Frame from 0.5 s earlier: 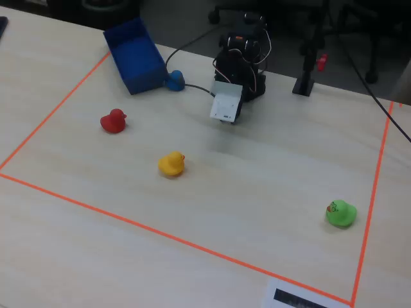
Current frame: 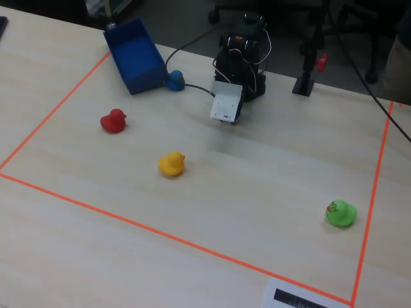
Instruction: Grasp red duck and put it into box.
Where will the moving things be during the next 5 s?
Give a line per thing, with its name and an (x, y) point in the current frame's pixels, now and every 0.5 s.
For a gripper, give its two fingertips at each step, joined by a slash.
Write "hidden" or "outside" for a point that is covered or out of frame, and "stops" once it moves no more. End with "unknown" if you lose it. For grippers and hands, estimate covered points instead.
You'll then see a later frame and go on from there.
gripper: (223, 123)/(229, 124) (223, 123)/(229, 124) (223, 123)/(229, 124) (223, 123)/(229, 124) (223, 123)/(229, 124) (224, 123)/(225, 123) (209, 125)/(209, 125) (152, 101)/(152, 101) (99, 81)/(105, 90) (103, 100)/(111, 110) (112, 111)/(120, 121)

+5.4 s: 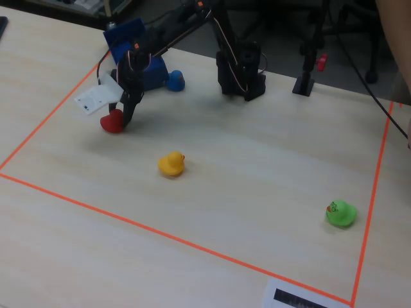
red rubber duck: (113, 121) (112, 119) (111, 118) (108, 86) (117, 44) (130, 30) (134, 37) (131, 61) (128, 63) stops
gripper: (110, 118)/(118, 127) (105, 118)/(110, 123) (106, 118)/(108, 121) (95, 95)/(97, 98) (112, 31)/(112, 34) (128, 28)/(128, 31) (129, 28)/(128, 32) (127, 30)/(127, 37) (170, 75)/(170, 75) (223, 115)/(223, 115) (223, 122)/(223, 122)

